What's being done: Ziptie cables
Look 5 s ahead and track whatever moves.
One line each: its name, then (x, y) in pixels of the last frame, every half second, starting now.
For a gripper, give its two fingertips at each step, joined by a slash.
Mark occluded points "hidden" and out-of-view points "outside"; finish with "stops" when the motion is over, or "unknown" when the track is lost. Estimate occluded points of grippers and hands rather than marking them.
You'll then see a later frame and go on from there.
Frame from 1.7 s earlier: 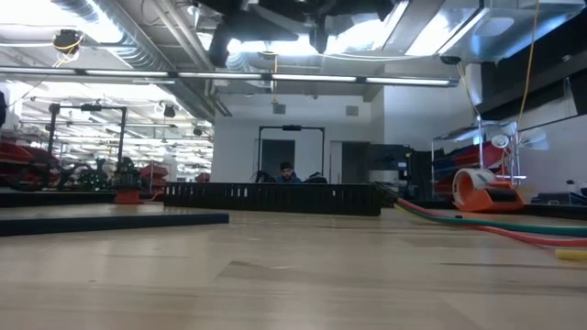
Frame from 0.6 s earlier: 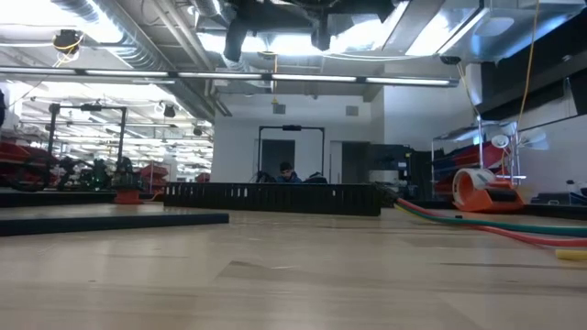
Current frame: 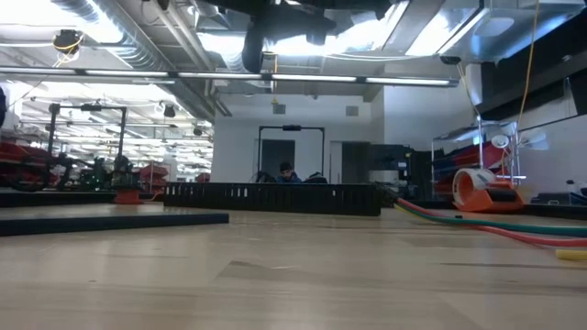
black zip tie: (275, 16) (280, 12) (287, 10) (279, 5) (271, 3) (267, 3) stops
robot's left gripper: (339, 3)/(335, 22) outside/(339, 0) outside outside outside outside outside stops

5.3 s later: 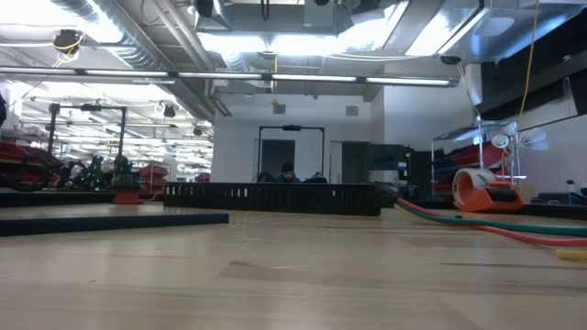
black zip tie: (265, 5) (252, 13) (256, 30) (258, 45) (258, 40) (280, 11) (278, 12) (277, 13) (276, 12) (278, 7) (270, 7)
robot's left gripper: outside outside outside (235, 8)/outside (247, 10)/(245, 16) (268, 2)/(262, 15) (296, 10)/(290, 25) (305, 7)/(297, 23) (311, 14)/(307, 20) outside outside
robot's right gripper: outside outside (261, 2)/(261, 2) (263, 8)/(263, 8) outside outside outside outside outside outside outside

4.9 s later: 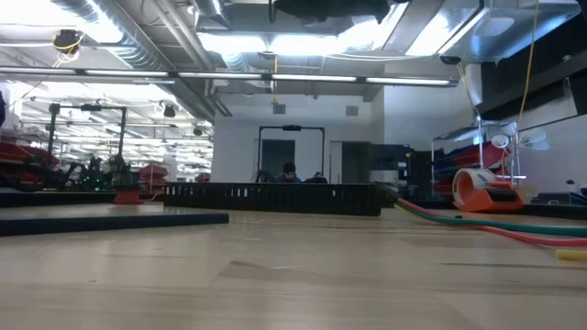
black zip tie: (271, 7) (266, 6) (264, 6) (262, 7) (262, 8) (261, 8) (261, 8) (261, 8) (261, 10) (262, 15) (262, 24)
robot's right gripper: (275, 3)/(275, 3) outside outside outside outside outside outside outside outside outside (264, 6)/(264, 6)

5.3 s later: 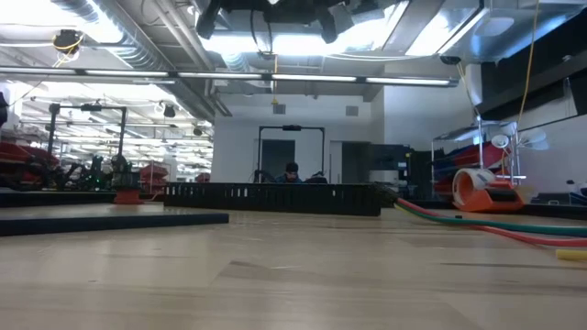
black zip tie: (261, 29) (260, 39) (265, 43) (266, 44) (266, 44) (266, 44) (260, 29) (250, 37) hidden (139, 211) (139, 211)
robot's left gripper: (270, 11)/(270, 11) (269, 22)/(271, 18) (261, 19)/(267, 8) (252, 19)/(257, 8) (258, 15)/(262, 3) (267, 15)/(269, 9) outside outside (211, 10)/(214, 1) (183, 11)/outside (208, 31)/(211, 18)
robot's right gripper: (262, 19)/(262, 19) (259, 23)/(259, 23) (260, 23)/(260, 23) (261, 23)/(261, 23) (261, 23)/(261, 23) (261, 22)/(261, 22) (258, 25)/(258, 25) (258, 77)/(258, 77) (255, 81)/(256, 81) (256, 75)/(258, 85) (355, 34)/(351, 47)

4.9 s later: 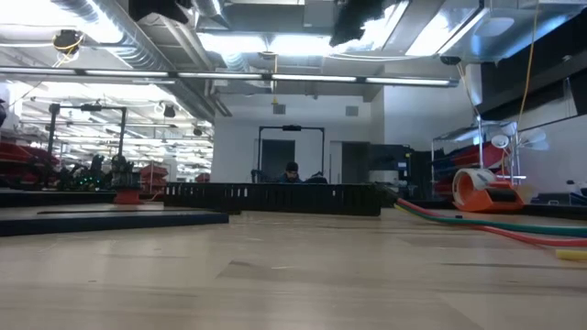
robot's left gripper: (191, 26)/(195, 13) (269, 76)/(275, 64) (289, 100)/(296, 91) (288, 102)/(295, 94) (288, 104)/(294, 96) (288, 104)/(295, 96) (288, 104)/(295, 96) (292, 74)/(298, 64) (280, 15)/(285, 3) (275, 13)/(280, 1) (275, 14)/(279, 2)
robot's right gripper: (334, 33)/(330, 46) (442, 107)/(443, 119) (460, 193)/(472, 200) (454, 224)/(464, 225) (450, 206)/(458, 209) (464, 213)/(476, 214) (463, 226)/(471, 226) (426, 181)/(426, 181) (343, 19)/(343, 19) (388, 151)/(392, 154) (382, 200)/(386, 201)

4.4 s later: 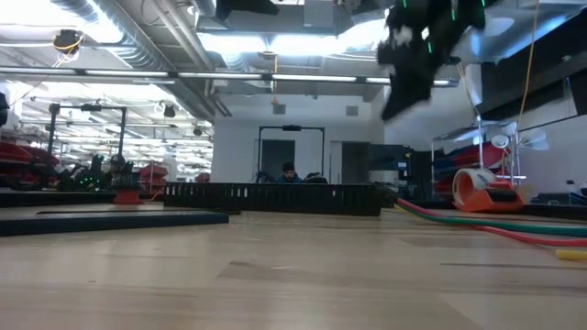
black zip tie: hidden hidden hidden hidden hidden (394, 16) (387, 9) (365, 15) (338, 21) (346, 27) (359, 24)
robot's left gripper: (276, 13)/(281, 0) (275, 14)/(280, 1) (275, 14)/(280, 1) (275, 14)/(280, 1) (275, 25)/(282, 16) (311, 24)/(319, 12) outside outside outside outside outside
robot's right gripper: (381, 121)/(385, 124) (388, 197)/(393, 199) (375, 224)/(378, 223) (378, 211)/(378, 211) (342, 88)/(342, 88) outside outside outside outside outside outside

